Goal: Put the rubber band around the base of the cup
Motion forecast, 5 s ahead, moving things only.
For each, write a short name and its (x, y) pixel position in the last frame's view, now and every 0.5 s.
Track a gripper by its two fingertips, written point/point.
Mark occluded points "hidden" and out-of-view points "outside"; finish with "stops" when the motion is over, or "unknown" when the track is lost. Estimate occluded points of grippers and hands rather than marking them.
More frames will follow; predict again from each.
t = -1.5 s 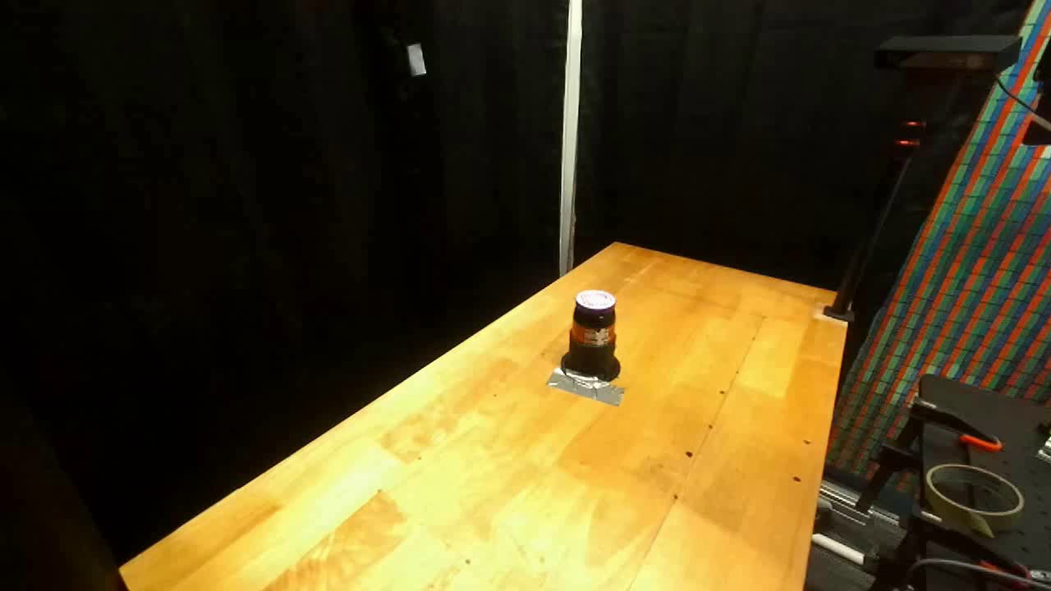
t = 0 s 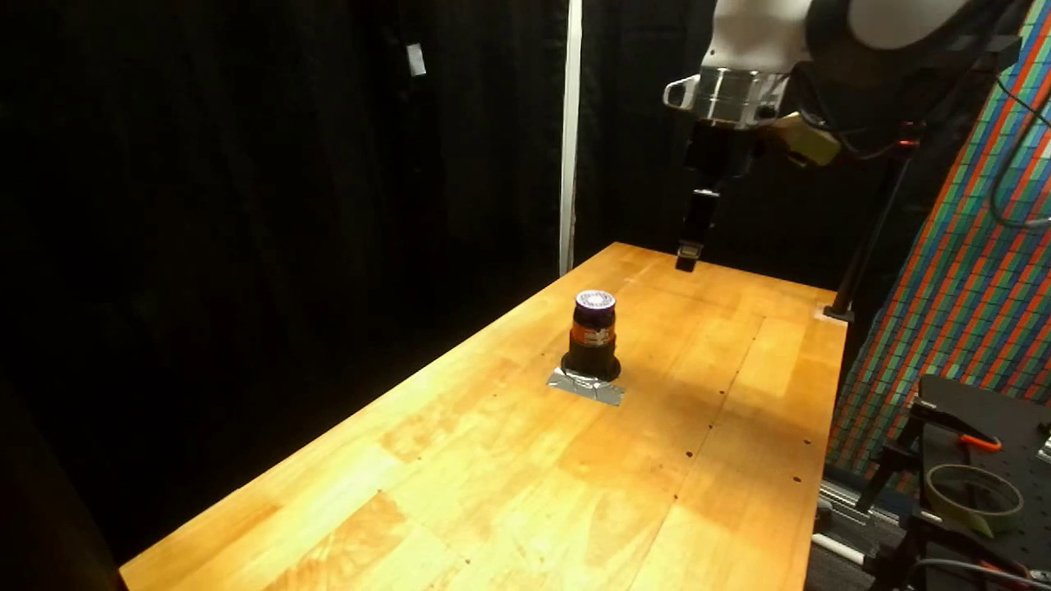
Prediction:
rubber band: (685, 276) (644, 286) (604, 296) (586, 311) (576, 322) (572, 319) (579, 318) (589, 318) (601, 321) stops
gripper: (692, 242)/(685, 267) (630, 261)/(614, 282) (607, 275)/(588, 295) (597, 294)/(576, 315) (589, 304)/(567, 326) (588, 300)/(564, 321) (597, 305)/(573, 327) (606, 304)/(584, 329) (638, 308)/(620, 338) (649, 309)/(633, 345) (658, 290)/(638, 327)

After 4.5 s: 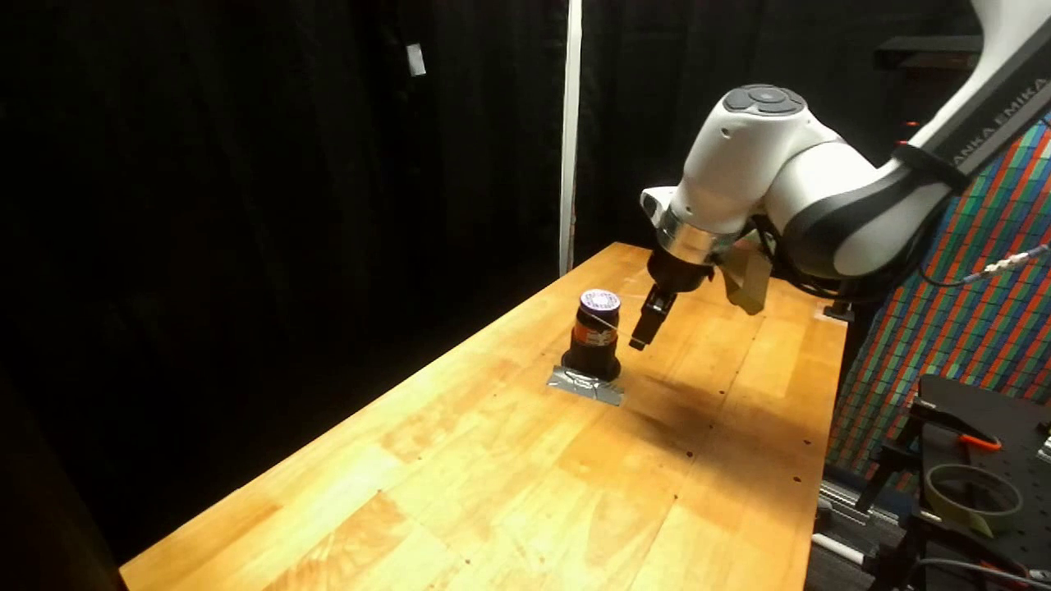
gripper: (650, 309)/(634, 346) (659, 291)/(639, 328) (661, 317)/(644, 343) (655, 336)/(651, 341) (665, 338)/(660, 343) (680, 333)/(675, 338) (688, 342)/(679, 353) (716, 337)/(701, 376) (743, 318)/(728, 362) (743, 305)/(727, 348) (746, 238)/(730, 279)

